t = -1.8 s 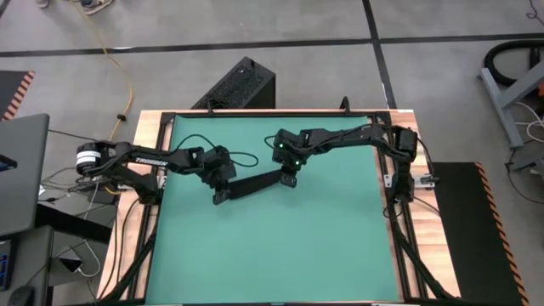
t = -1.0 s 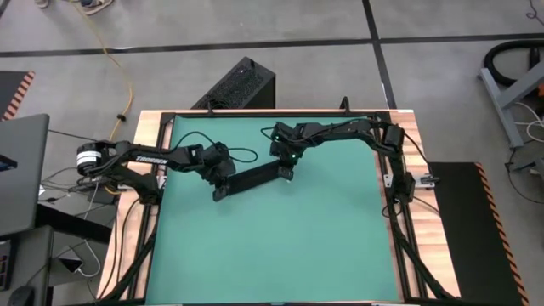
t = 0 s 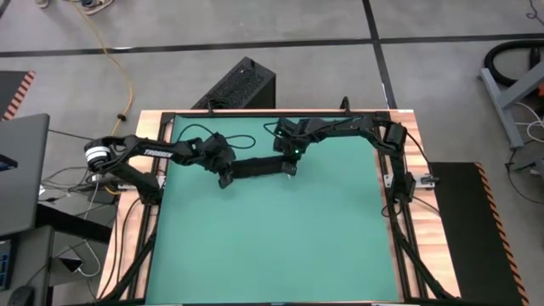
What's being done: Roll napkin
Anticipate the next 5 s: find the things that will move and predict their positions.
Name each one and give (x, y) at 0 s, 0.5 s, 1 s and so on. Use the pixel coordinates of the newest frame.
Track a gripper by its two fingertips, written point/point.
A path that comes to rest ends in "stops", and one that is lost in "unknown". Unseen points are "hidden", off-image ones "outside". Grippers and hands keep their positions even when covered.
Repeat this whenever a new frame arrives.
black cloth napkin: (258, 167) (256, 173) (254, 177) (255, 178) (255, 178) (256, 178) (256, 179) (259, 182) stops
robot's left gripper: (233, 176)/(233, 176) (232, 184)/(232, 184) (235, 191)/(235, 191) (236, 191)/(236, 191) (236, 191)/(236, 191) (236, 190)/(236, 190) (236, 190)/(236, 190) (236, 193)/(236, 193) (233, 196)/(233, 196) (231, 196)/(231, 196) (229, 190)/(229, 190)
robot's right gripper: (281, 169)/(281, 167) (278, 162)/(279, 157) (276, 160)/(277, 154) (276, 166)/(274, 159) (276, 178)/(272, 168) (277, 181)/(272, 168) (279, 180)/(276, 168) (285, 179)/(285, 178) (285, 183)/(285, 182) (286, 188)/(286, 187) (284, 187)/(284, 186)

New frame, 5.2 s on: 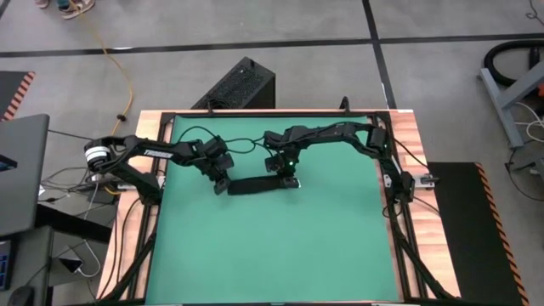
robot's left gripper: (228, 187)/(228, 187) (223, 175)/(224, 177) (234, 183)/(234, 183) (239, 196)/(239, 196) (241, 193)/(241, 193) (241, 181)/(241, 181) (238, 181)/(238, 181) (234, 179)/(234, 179) (231, 180)/(231, 180) stops
robot's right gripper: (283, 187)/(283, 186) (283, 187)/(282, 186) (282, 186)/(282, 185) (282, 187)/(282, 186) (282, 188)/(281, 187) (282, 188)/(281, 187) (282, 188)/(281, 187) (282, 189)/(281, 186) (279, 181)/(279, 176) (276, 169)/(276, 163) (276, 153)/(275, 149)

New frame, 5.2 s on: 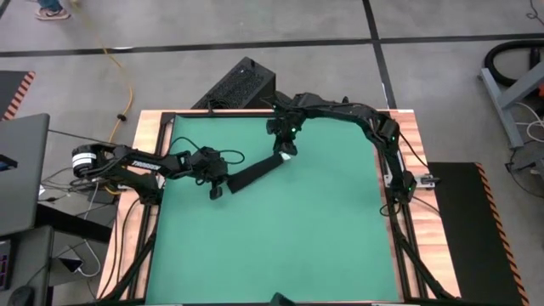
robot's left gripper: (229, 181)/(229, 181) (229, 181)/(229, 181) (228, 182)/(228, 182) (229, 181)/(229, 181) (228, 179)/(228, 179) (235, 166)/(235, 166) (239, 167)/(239, 167) (245, 171)/(245, 171) (241, 176)/(241, 176) (242, 177)/(242, 177) (243, 180)/(243, 180)
robot's right gripper: (274, 152)/(273, 148) (268, 161)/(268, 161) (268, 160)/(268, 160) (267, 164)/(267, 164) (271, 169)/(271, 169) (270, 172)/(270, 172) (269, 172)/(269, 172) (268, 172)/(268, 172) (266, 170)/(268, 168) (268, 153)/(270, 148) (286, 158)/(288, 153)

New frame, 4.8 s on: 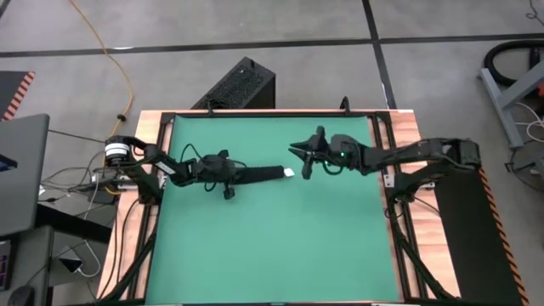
robot's left gripper: (243, 179)/(243, 179) (245, 183)/(245, 183) (249, 181)/(249, 181) (249, 179)/(249, 179) (249, 179)/(249, 179) (250, 178)/(250, 178) (253, 181)/(253, 181) (251, 182)/(251, 182) (251, 181)/(251, 181) (251, 182)/(251, 182) (255, 179)/(255, 179)
robot's right gripper: (285, 148)/(287, 144) (276, 168)/(276, 163) (265, 176)/(265, 171) (263, 182)/(264, 177) (266, 182)/(267, 177) (269, 182)/(271, 177) (272, 178)/(273, 174) (273, 178)/(274, 174) (265, 171)/(266, 167) (268, 179)/(270, 174) (271, 177)/(273, 173)

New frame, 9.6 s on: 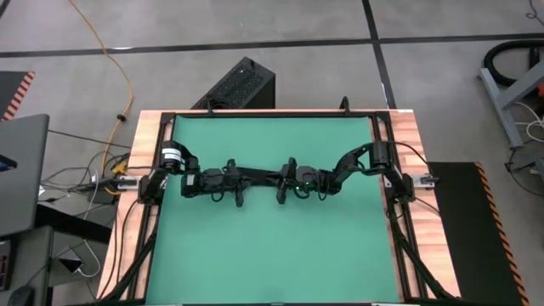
robot's left gripper: (255, 182)/(255, 182) (254, 181)/(254, 181) (253, 182)/(253, 182) (248, 179)/(248, 179) (246, 179)/(246, 179) (246, 179)/(246, 179) (237, 167)/(237, 167) (228, 156)/(228, 156) (225, 155)/(225, 155) (209, 142)/(209, 142) (201, 141)/(201, 141)
robot's right gripper: (268, 181)/(270, 177) (269, 182)/(271, 178) (270, 185)/(271, 180) (269, 185)/(271, 181) (268, 185)/(270, 181) (268, 185)/(269, 181) (266, 179)/(267, 174) (286, 168)/(287, 162) (322, 160)/(323, 155) stops

